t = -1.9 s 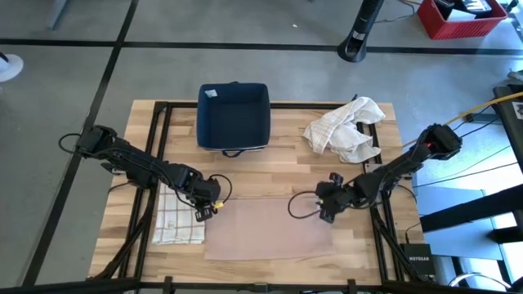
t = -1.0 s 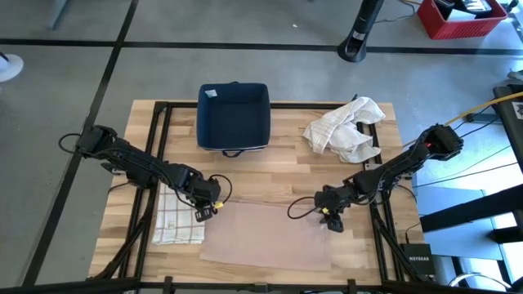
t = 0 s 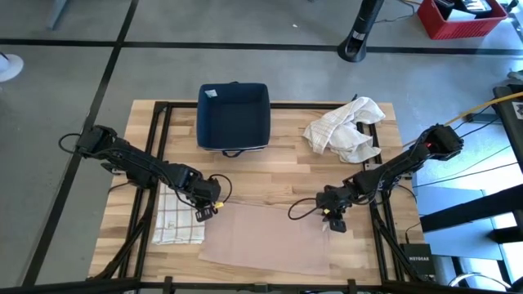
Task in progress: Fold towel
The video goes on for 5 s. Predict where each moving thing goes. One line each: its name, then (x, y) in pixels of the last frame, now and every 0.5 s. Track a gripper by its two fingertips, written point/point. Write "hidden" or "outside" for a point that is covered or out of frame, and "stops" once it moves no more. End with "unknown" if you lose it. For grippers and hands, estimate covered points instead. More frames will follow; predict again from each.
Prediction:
pink towel: (266, 238) (266, 238) (266, 237) (270, 229) (275, 221) (278, 214) (278, 209) (275, 210) (271, 211) stops
robot's left gripper: (208, 204)/(208, 204) (210, 205)/(210, 205) (205, 208)/(205, 208) (212, 198)/(212, 199) (215, 192)/(215, 192) (218, 183)/(218, 184) (216, 182)/(219, 189) (225, 204)/(227, 213) (214, 215)/(216, 223) (222, 213)/(223, 222) (224, 206)/(224, 216)
robot's right gripper: (324, 222)/(323, 217) (321, 219)/(321, 219) (326, 218)/(326, 218) (331, 205)/(331, 205) (333, 198)/(333, 198) (335, 189)/(335, 188) (337, 187)/(340, 181) (317, 222)/(317, 212) (322, 228)/(322, 217) (320, 229)/(320, 219) (317, 226)/(317, 215)

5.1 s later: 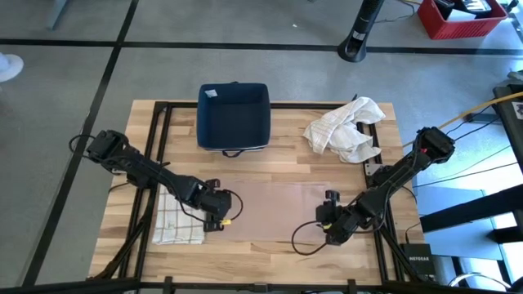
pink towel: (270, 212) (270, 212) (270, 212) (270, 212) (270, 211) (270, 209) (270, 207) (269, 203) (269, 199) (269, 203) (269, 209)
robot's left gripper: (222, 204)/(222, 215) (218, 203)/(218, 214) (218, 204)/(217, 214) (217, 203)/(217, 213) (217, 205)/(217, 211) (215, 207)/(215, 207) (215, 207)/(215, 207) (216, 185)/(216, 185) (219, 187)/(219, 187) (215, 220)/(215, 220) (207, 233)/(206, 240)
robot's right gripper: (317, 225)/(317, 214) (316, 223)/(316, 213) (319, 221)/(319, 211) (324, 218)/(323, 208) (326, 214)/(326, 207) (326, 212)/(326, 210) (324, 209)/(324, 208) (326, 187)/(326, 187) (323, 181)/(323, 181) (327, 212)/(327, 212) (337, 228)/(336, 220)

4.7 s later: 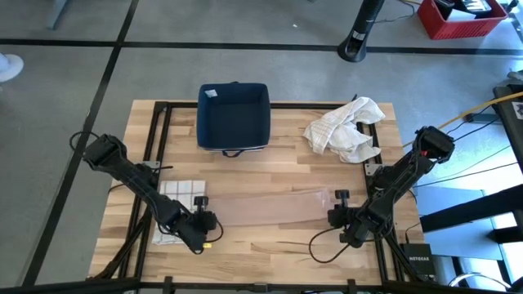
pink towel: (270, 209) (269, 209) (269, 209) (269, 209) (269, 209) (269, 209) (266, 209) (261, 208) (254, 208) (253, 209) (250, 210)
robot's left gripper: (213, 223)/(213, 226) (221, 218)/(221, 225) (249, 207)/(249, 213) (252, 208)/(252, 214) (257, 208)/(257, 215) (272, 205)/(272, 211) (272, 202)/(273, 208) (272, 203)/(272, 209) (273, 203)/(274, 209) (264, 202)/(264, 209) (243, 209)/(245, 215)
robot's right gripper: (329, 217)/(329, 214) (334, 220)/(336, 210) (327, 209)/(332, 205) (322, 209)/(327, 205) (321, 204)/(324, 201) (322, 201)/(322, 201) (312, 201)/(312, 201) (300, 192)/(300, 192) (286, 204)/(286, 204) (284, 207)/(284, 207) (276, 213)/(276, 213)

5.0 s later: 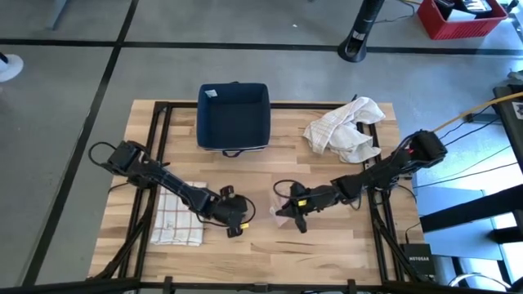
pink towel: (250, 210) (246, 210) (242, 210) (240, 211) (240, 211) (240, 212) (240, 212) (240, 212) (240, 210) (236, 192) (234, 186)
robot's left gripper: (243, 209)/(245, 215) (249, 207)/(250, 213) (222, 214)/(223, 220) (222, 213)/(224, 219) (222, 215)/(223, 221) (217, 217)/(218, 224) (222, 205)/(224, 211) (225, 213)/(227, 218) (249, 207)/(250, 213) (244, 183)/(247, 188) (240, 173)/(244, 177)
robot's right gripper: (276, 213)/(276, 213) (255, 210)/(255, 210) (253, 207)/(253, 206) (238, 213)/(238, 212) (237, 212)/(238, 209) (239, 220)/(241, 210) (258, 219)/(258, 209) (263, 215)/(264, 206) (277, 198)/(278, 189) (287, 188)/(290, 179) (303, 166)/(309, 159)

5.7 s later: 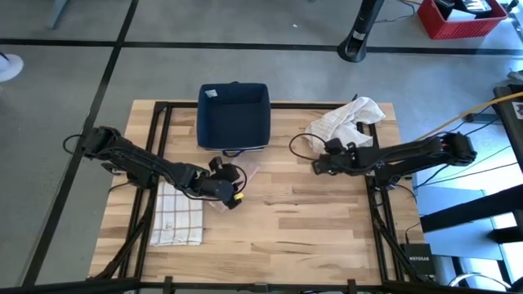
white towel with faint stripes: (344, 131) (344, 131) (342, 133) (328, 158) (306, 176) (304, 179) (302, 183) stops
robot's left gripper: (240, 177)/(243, 182) (241, 176)/(243, 182) (242, 177)/(244, 182) (245, 178)/(247, 184) (249, 182)/(252, 188) (259, 192)/(261, 198) (267, 196)/(269, 201) (274, 196)/(276, 201) (276, 194)/(276, 194) (272, 210)/(271, 215) (268, 197)/(270, 207)
robot's right gripper: (320, 154)/(328, 151) (319, 149)/(326, 147) (312, 154)/(313, 154) (290, 190)/(290, 189) (287, 162)/(287, 162) (286, 155)/(286, 154) stops

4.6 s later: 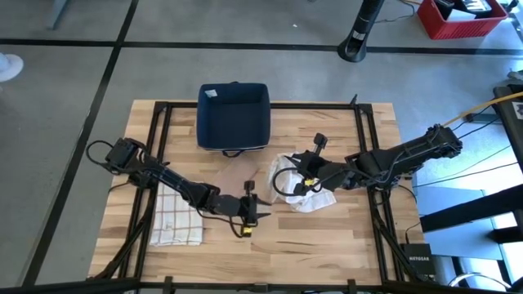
white towel with faint stripes: (302, 183) (302, 183) (302, 183) (300, 181) (294, 183) (293, 181) (293, 181) (293, 180) (288, 176) (289, 163) (284, 164)
robot's left gripper: (270, 208)/(270, 215) (271, 197)/(273, 207) (275, 190)/(277, 196) (271, 188)/(271, 188) (262, 159)/(262, 159) (262, 160)/(262, 160) (261, 160)/(262, 160) (261, 161)/(261, 161) (260, 143)/(260, 143) (231, 91)/(231, 92) (229, 108)/(229, 109)
robot's right gripper: (286, 155)/(286, 155) (287, 155)/(287, 154) (287, 154)/(287, 154) (300, 157)/(303, 150) (315, 181)/(319, 171) (316, 232)/(316, 222) (313, 226)/(314, 218) (316, 216)/(316, 216) (326, 190)/(327, 190) (357, 137)/(357, 137) (378, 116)/(378, 116)

